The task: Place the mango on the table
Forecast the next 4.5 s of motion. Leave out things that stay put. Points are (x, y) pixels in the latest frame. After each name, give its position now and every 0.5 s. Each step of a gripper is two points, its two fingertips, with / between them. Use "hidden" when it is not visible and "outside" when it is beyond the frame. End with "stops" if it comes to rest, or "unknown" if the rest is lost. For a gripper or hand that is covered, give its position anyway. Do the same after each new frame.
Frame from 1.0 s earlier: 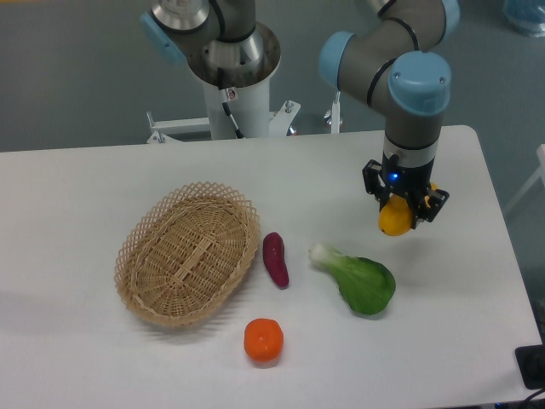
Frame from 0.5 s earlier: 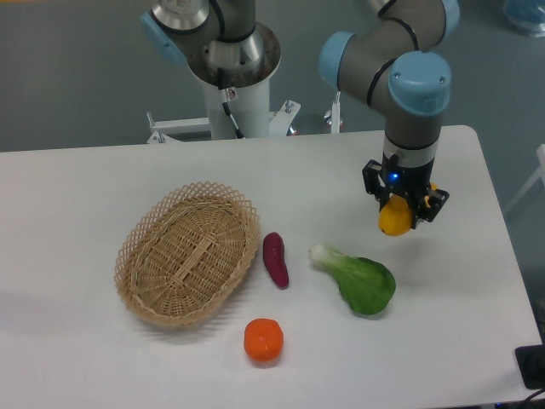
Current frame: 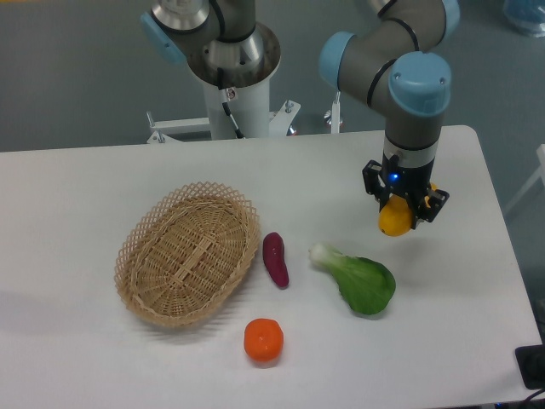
yellow mango: (406, 210) (386, 201) (349, 179) (325, 169) (313, 169) (308, 172) (304, 178) stops
gripper: (410, 222)/(390, 213) (389, 215)/(371, 205) (351, 191)/(335, 181) (321, 179)/(306, 169) (311, 179)/(297, 169) (309, 182)/(293, 170) (317, 186)/(286, 162) (337, 190)/(303, 167) (396, 200)/(356, 178) (440, 222)/(396, 200)

